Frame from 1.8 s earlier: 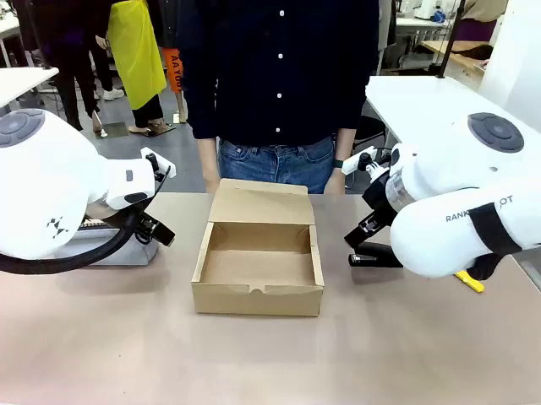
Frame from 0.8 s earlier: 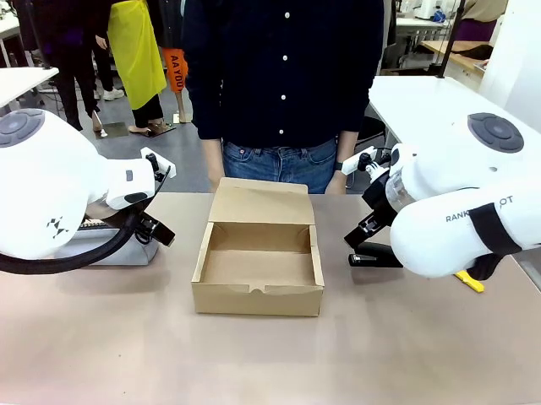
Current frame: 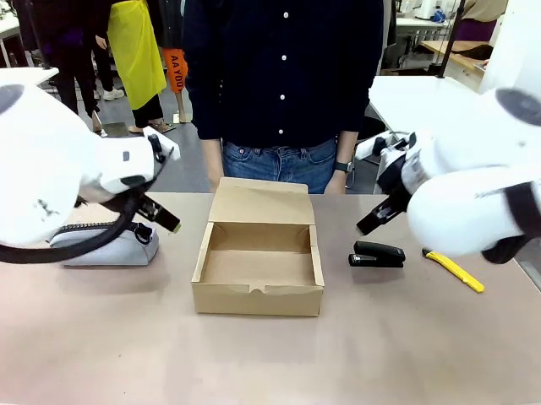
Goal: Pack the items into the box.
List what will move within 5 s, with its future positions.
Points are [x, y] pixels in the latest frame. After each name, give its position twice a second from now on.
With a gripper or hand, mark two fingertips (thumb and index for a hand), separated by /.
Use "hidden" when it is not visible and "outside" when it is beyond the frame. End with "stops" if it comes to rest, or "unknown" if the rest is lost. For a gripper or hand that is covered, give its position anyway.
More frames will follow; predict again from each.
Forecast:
hand on the right: [325, 202]/[330, 213] [325, 201]/[329, 213] [324, 183]/[323, 195] [327, 173]/[327, 187] [341, 186]/[363, 208] stops
robot's left gripper: [175, 227]/[146, 207] [78, 176]/[42, 178] outside outside outside stops
robot's right gripper: [390, 210]/[361, 228] [487, 191]/[459, 181] outside outside outside outside outside [512, 223]/[510, 214] [450, 237]/[466, 264] [393, 192]/[408, 232] [386, 185]/[397, 225]

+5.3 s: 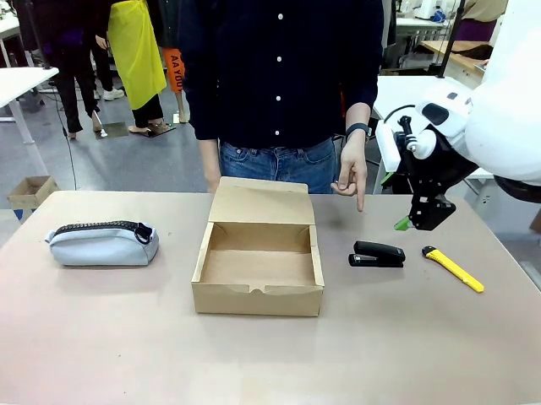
black stapler: [377, 255] [377, 255] [377, 255] [377, 255] [377, 255] [377, 255] [377, 255] [377, 256] [381, 256] [420, 248] [485, 237]
hand on the left: [221, 198]/[216, 210] [221, 198]/[216, 210] [221, 198]/[216, 210] [221, 198]/[217, 210] [223, 198]/[218, 210] [225, 199]/[221, 210] [231, 196]/[226, 208] [226, 197]/[221, 209] [216, 199]/[211, 212] [210, 201]/[205, 214] [207, 203]/[202, 216]
hand on the right: [341, 188]/[360, 211] [338, 188]/[358, 211] [336, 188]/[355, 212] [336, 189]/[355, 213] [337, 189]/[356, 213] [338, 189]/[356, 213] [339, 189]/[357, 212] [332, 180]/[338, 196] [322, 180]/[317, 188] [321, 200]/[325, 211] [318, 202]/[322, 214]
robot's right gripper: [386, 186]/[398, 226] [376, 196]/[389, 232] [383, 209]/[391, 240] [386, 216]/[392, 244] [382, 231]/[389, 259] [376, 240]/[381, 267] [375, 252]/[377, 267] [373, 258]/[374, 262] [375, 256]/[376, 265] [399, 245]/[400, 253] [512, 241]/[508, 246]

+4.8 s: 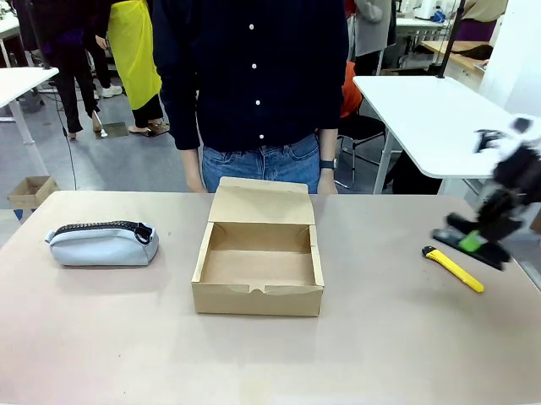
black stapler: [473, 241] [502, 231] [462, 219] [363, 211] [254, 229] [257, 247] [263, 256] [264, 283] stops
hand on the left: [208, 202]/[203, 216] [207, 203]/[201, 217] [214, 202]/[209, 215] [223, 201]/[218, 213] outside outside [230, 200]/[225, 212] stops
robot's right gripper: [471, 241]/[470, 247] [516, 230]/[512, 234] [493, 227]/[489, 232] [353, 191]/[348, 203] [249, 225]/[246, 238] [257, 244]/[256, 256] [261, 247]/[258, 268] [261, 241]/[257, 269] [265, 225]/[258, 260] [415, 224]/[403, 248] outside

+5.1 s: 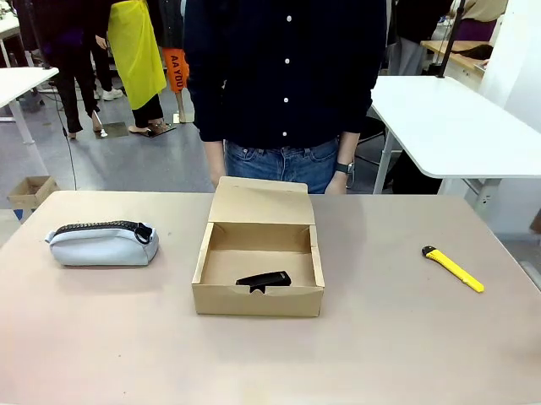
hand on the right: [325, 201]/[330, 213] [336, 182]/[338, 195] [347, 163]/[347, 177] [387, 192]/[420, 209] [388, 197]/[421, 215] [388, 199]/[419, 217] [386, 199]/[417, 218] [385, 199]/[416, 218] [385, 199]/[416, 218] stops
robot's right gripper: outside outside outside outside outside outside [529, 239]/[499, 243] [491, 218]/[469, 242] [478, 224]/[461, 248] [458, 255]/[443, 276] [453, 255]/[435, 273]

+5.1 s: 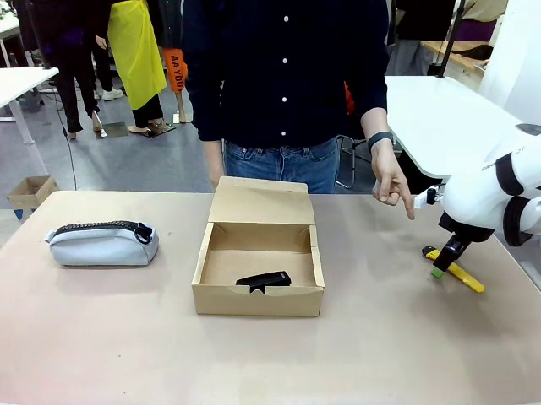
yellow utility knife: [453, 268] [453, 268] [454, 268] [455, 267] [456, 267] [505, 249] [495, 242] [450, 192] [266, 197] [237, 239] [265, 248]
hand on the left: [225, 198]/[220, 210] [224, 198]/[219, 210] [224, 198]/[219, 210] [223, 198]/[218, 210] [221, 199]/[216, 211] [218, 202]/[213, 213] [207, 204]/[202, 216] [207, 205]/[202, 218] [208, 203]/[203, 216] [214, 202]/[209, 214] [227, 199]/[222, 211]
hand on the right: [382, 200]/[412, 219] [381, 200]/[410, 219] [381, 198]/[410, 217] [380, 197]/[409, 216] [378, 189]/[407, 208] [331, 178]/[325, 182] [312, 201]/[316, 213] [311, 203]/[315, 215] [310, 202]/[314, 214] [314, 202]/[318, 214] [331, 202]/[334, 213]
robot's right gripper: [453, 254]/[436, 273] [453, 257]/[438, 274] [451, 260]/[442, 270] [449, 262]/[444, 266] [450, 262]/[445, 266] [495, 244]/[489, 248] [495, 247]/[489, 251] [438, 188]/[434, 197] [251, 192]/[251, 201] [232, 233]/[235, 243] [258, 243]/[259, 252]

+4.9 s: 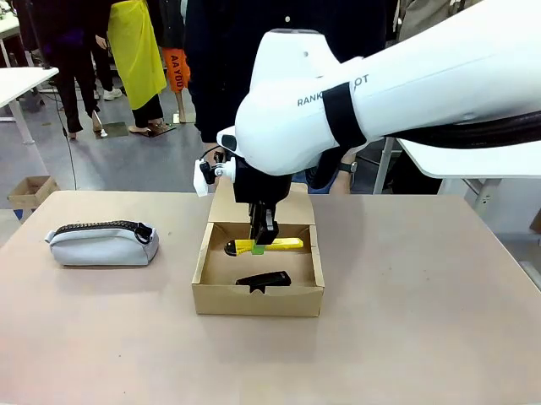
yellow utility knife: [264, 246] [270, 259] [278, 264] stops
hand on the left: [225, 200]/[220, 212] [235, 197]/[230, 209] [237, 197]/[232, 208] [236, 197]/[231, 208] [235, 197]/[230, 208] [234, 197]/[229, 209] [233, 191]/[227, 203] [231, 159]/[219, 171] [230, 127]/[212, 138] [171, 161]/[126, 169] [172, 165]/[128, 175]
robot's right gripper: [255, 241]/[257, 251] [262, 255]/[262, 266] [259, 243]/[259, 262] [273, 219]/[270, 247] [394, 214]/[386, 223] [539, 274]/[539, 253] [520, 266]/[520, 249] stops

